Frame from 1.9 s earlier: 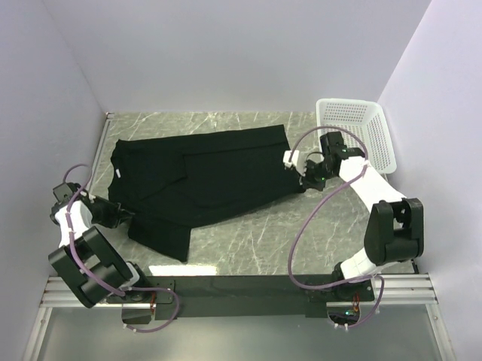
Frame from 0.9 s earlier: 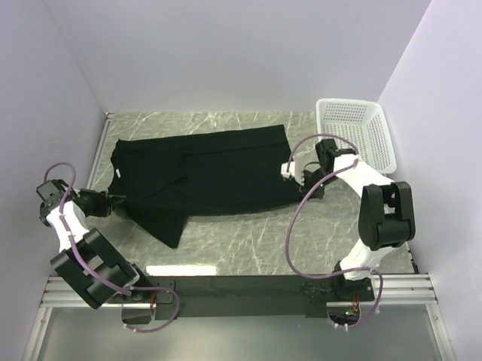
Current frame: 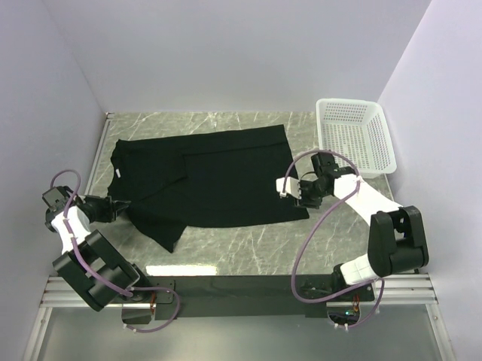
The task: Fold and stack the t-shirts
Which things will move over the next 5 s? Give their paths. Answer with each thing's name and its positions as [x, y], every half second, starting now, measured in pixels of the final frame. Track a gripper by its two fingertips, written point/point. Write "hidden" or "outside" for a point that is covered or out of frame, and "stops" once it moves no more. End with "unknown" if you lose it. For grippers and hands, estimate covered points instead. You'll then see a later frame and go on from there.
black t-shirt: [203, 183] [203, 183] [203, 183] [200, 181] [199, 175] [199, 171] [198, 168] stops
robot's left gripper: [129, 202]/[129, 202] [129, 202]/[129, 202] [130, 203]/[130, 203] [127, 200]/[127, 200] [122, 195]/[122, 195] [115, 188]/[115, 188] [119, 181]/[119, 181] [118, 180]/[118, 180] [120, 180]/[120, 180] [121, 176]/[121, 176] [121, 176]/[121, 176]
robot's right gripper: [302, 206]/[301, 196] [304, 222]/[302, 212] [302, 215]/[302, 215] [300, 196]/[300, 196] [298, 184]/[298, 184] [293, 170]/[293, 170] [291, 157]/[291, 157] [289, 157]/[289, 157] [288, 151]/[288, 151] stops

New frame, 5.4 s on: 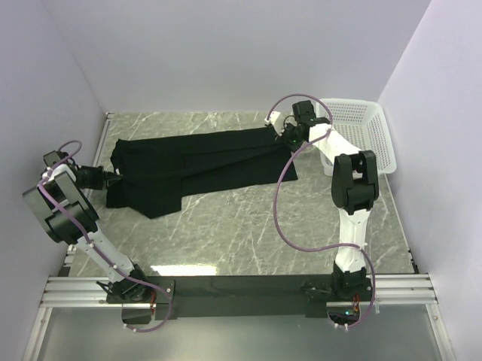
black t-shirt: [197, 165] [197, 165] [197, 165] [197, 165] [198, 166] [199, 167] [200, 174] [200, 176] [201, 179] [200, 177] [199, 174]
robot's left gripper: [121, 176]/[121, 176] [122, 175]/[122, 175] [122, 173]/[122, 173] [123, 173]/[123, 173] [123, 173]/[123, 173] [118, 184]/[118, 184] [128, 203]/[128, 203] [124, 204]/[124, 204] [132, 207]/[132, 207] [127, 200]/[127, 200] [125, 198]/[125, 198]
robot's right gripper: [286, 148]/[286, 148] [287, 148]/[287, 148] [287, 148]/[287, 148] [287, 148]/[287, 148] [288, 153]/[288, 153] [297, 166]/[297, 166] [302, 195]/[302, 195] [305, 194]/[305, 194] [305, 208]/[305, 208] [300, 194]/[300, 194] [295, 177]/[295, 177]

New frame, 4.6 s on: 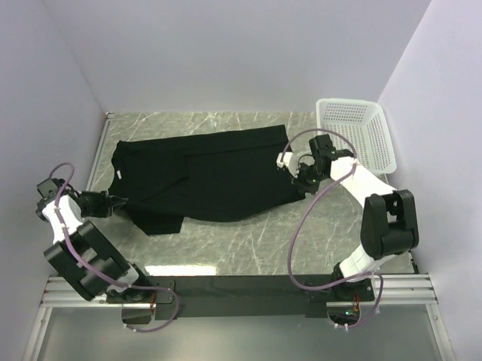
black t-shirt: [200, 177] [199, 173] [198, 171] [198, 171] [198, 170] stops
robot's left gripper: [126, 199]/[126, 199] [123, 196]/[123, 196] [130, 187]/[130, 187] [129, 184]/[129, 184] [127, 179]/[127, 179] [127, 177]/[127, 177] [126, 176]/[126, 176] [126, 173]/[126, 173] [123, 170]/[123, 161] [115, 172]/[119, 158] [137, 213]/[142, 202]
robot's right gripper: [299, 191]/[299, 191] [294, 175]/[294, 175] [293, 173]/[293, 173] [293, 171]/[293, 171] [293, 169]/[293, 169] [292, 166]/[292, 166] [291, 164]/[291, 164] [291, 162]/[291, 162] [288, 157]/[292, 153] [282, 160]/[286, 154] [281, 187]/[285, 181]

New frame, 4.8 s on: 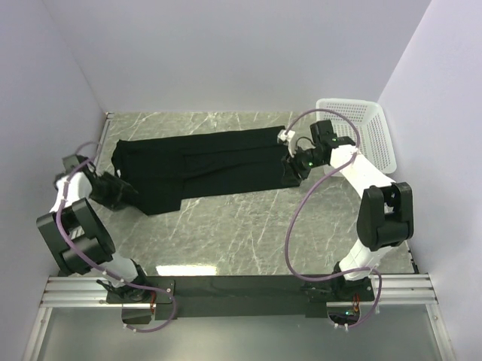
robot's left gripper: [130, 204]/[136, 192] [137, 210]/[141, 203] [142, 205]/[142, 205] [139, 172]/[139, 172] [144, 151]/[144, 151] [145, 147]/[145, 146] [137, 137]/[138, 124] [148, 167]/[153, 156] [155, 175]/[161, 166] [158, 168]/[159, 168] [161, 145]/[161, 145]

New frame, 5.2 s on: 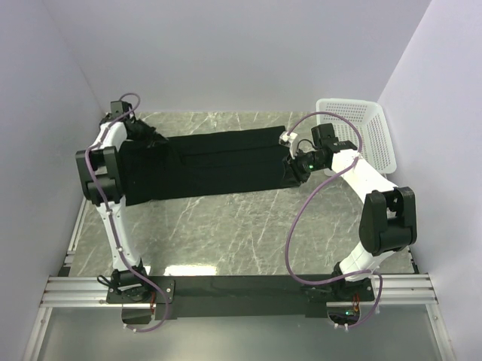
robot's left gripper: [168, 141]/[169, 140] [151, 133]/[155, 126] [143, 157]/[148, 152] [147, 158]/[158, 155] [147, 151]/[157, 151] [151, 154]/[159, 155] [152, 156]/[152, 156] [147, 144]/[147, 144] [140, 137]/[153, 138] [103, 161]/[116, 153] [115, 203]/[123, 194]

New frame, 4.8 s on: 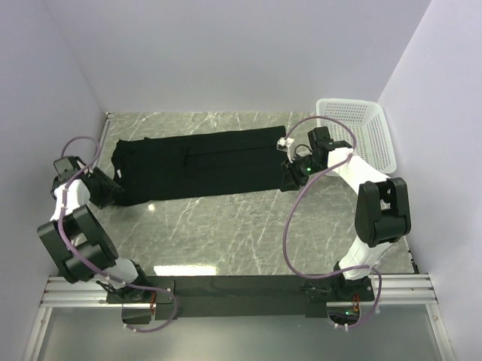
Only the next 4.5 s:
robot's left gripper: [114, 199]/[122, 189] [107, 193]/[116, 184] [114, 187]/[124, 182] [111, 187]/[120, 183] [119, 189]/[119, 189] [120, 190]/[120, 190] [120, 190]/[120, 190] [118, 194]/[118, 194] [114, 197]/[114, 197] [115, 204]/[115, 204]
robot's right gripper: [281, 189]/[283, 186] [281, 189]/[283, 185] [283, 188]/[285, 185] [283, 189]/[286, 186] [287, 181]/[290, 178] [292, 176]/[296, 174] [292, 182]/[297, 180] [294, 181]/[294, 181] [300, 179]/[300, 179] [301, 178]/[301, 178]

